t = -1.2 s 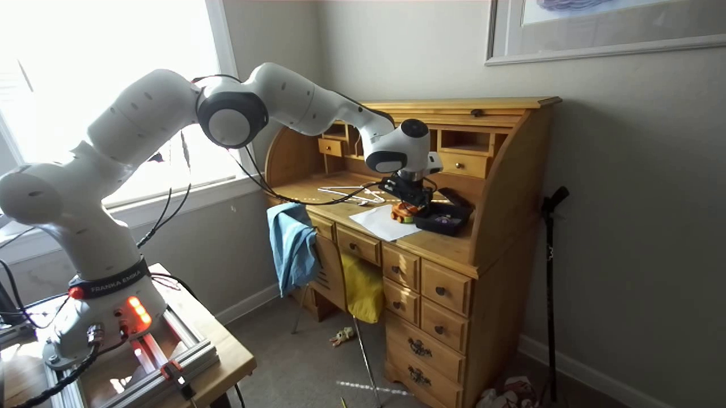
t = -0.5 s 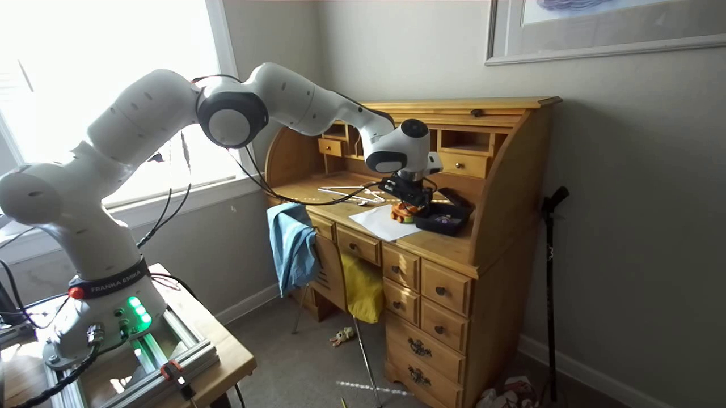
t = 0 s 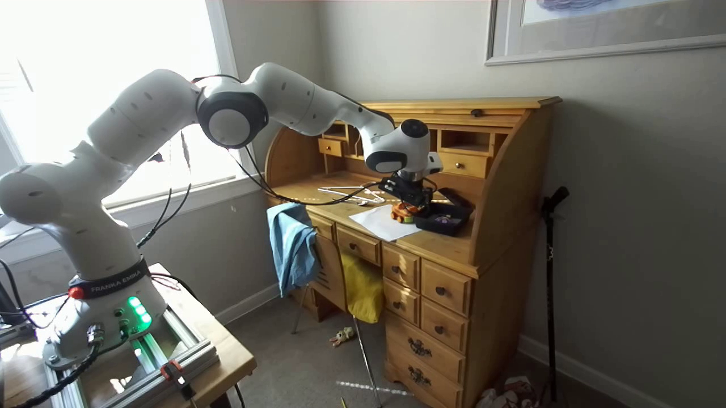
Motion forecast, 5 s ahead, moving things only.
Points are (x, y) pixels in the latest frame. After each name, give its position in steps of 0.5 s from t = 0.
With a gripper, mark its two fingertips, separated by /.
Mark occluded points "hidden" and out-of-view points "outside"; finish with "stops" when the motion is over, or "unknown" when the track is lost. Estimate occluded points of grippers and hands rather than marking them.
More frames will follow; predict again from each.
gripper: (422, 206)/(401, 196) (410, 201)/(390, 192) (408, 201)/(390, 191) (419, 199)/(401, 190) (430, 201)/(412, 195) (409, 191)/(391, 184) (402, 197)/(381, 189) (404, 204)/(381, 201) (409, 205)/(385, 205) (412, 207)/(391, 213) (413, 199)/(393, 208)

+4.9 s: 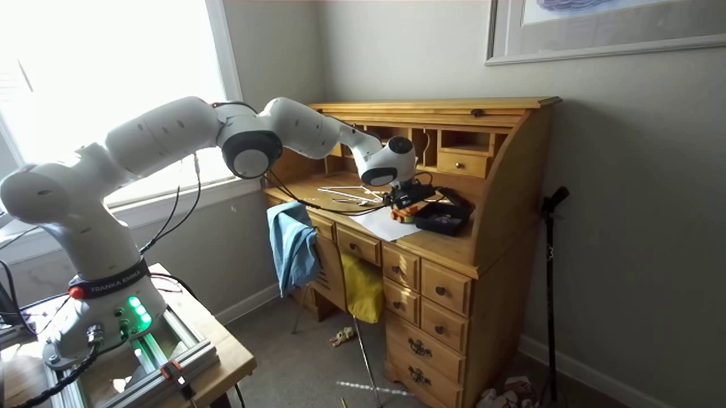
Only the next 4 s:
orange and green toy: (405, 212) (405, 212) (404, 212) (406, 209) (410, 204) (424, 192) (451, 196) (442, 209) (438, 212)
gripper: (413, 199)/(394, 208) (412, 204)/(392, 213) (410, 206)/(396, 213) (409, 206)/(398, 210) (416, 197)/(404, 201) (432, 185)/(420, 187) (454, 188)/(442, 190) (440, 208)/(427, 209) (454, 193)/(432, 195)

